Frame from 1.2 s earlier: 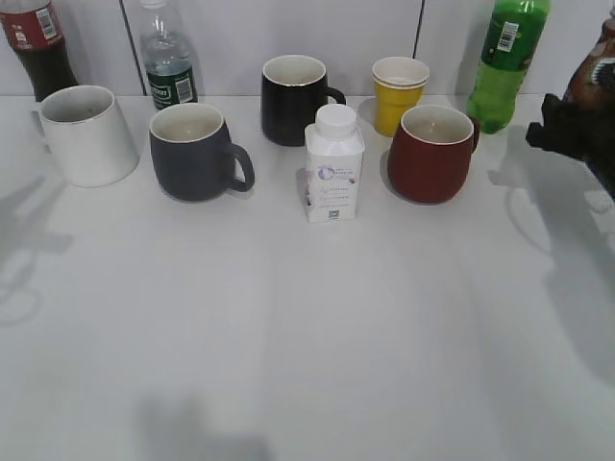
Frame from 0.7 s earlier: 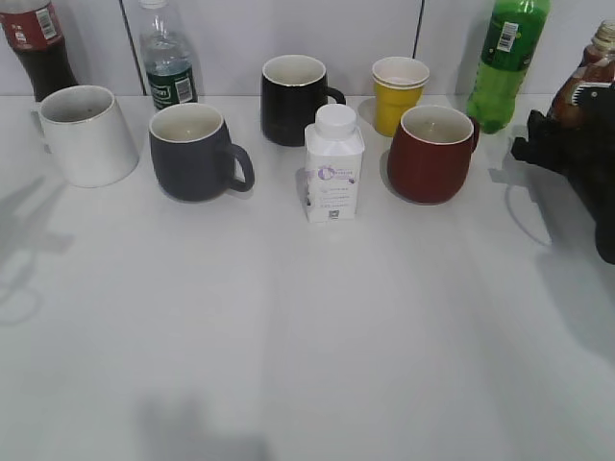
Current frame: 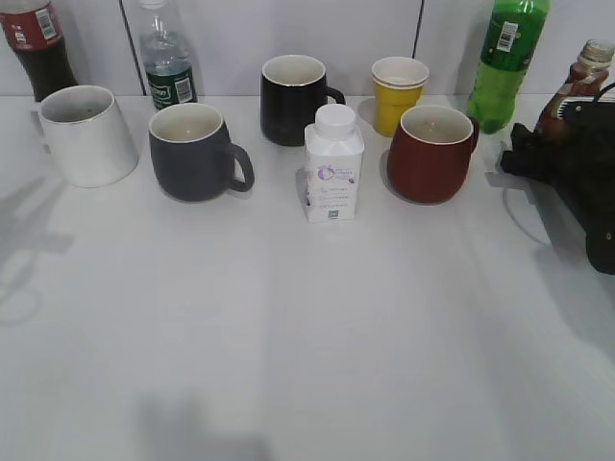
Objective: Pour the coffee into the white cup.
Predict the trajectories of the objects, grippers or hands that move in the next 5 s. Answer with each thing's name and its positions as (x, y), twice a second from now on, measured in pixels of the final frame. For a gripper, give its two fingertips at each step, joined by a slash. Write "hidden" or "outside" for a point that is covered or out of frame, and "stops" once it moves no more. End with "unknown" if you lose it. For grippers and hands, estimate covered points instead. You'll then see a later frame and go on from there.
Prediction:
robot's right gripper: (520, 133)/(571, 133) (521, 141)/(575, 142) (543, 147)/(598, 149) (553, 183)/(608, 181) (591, 217)/outside outside outside outside stops

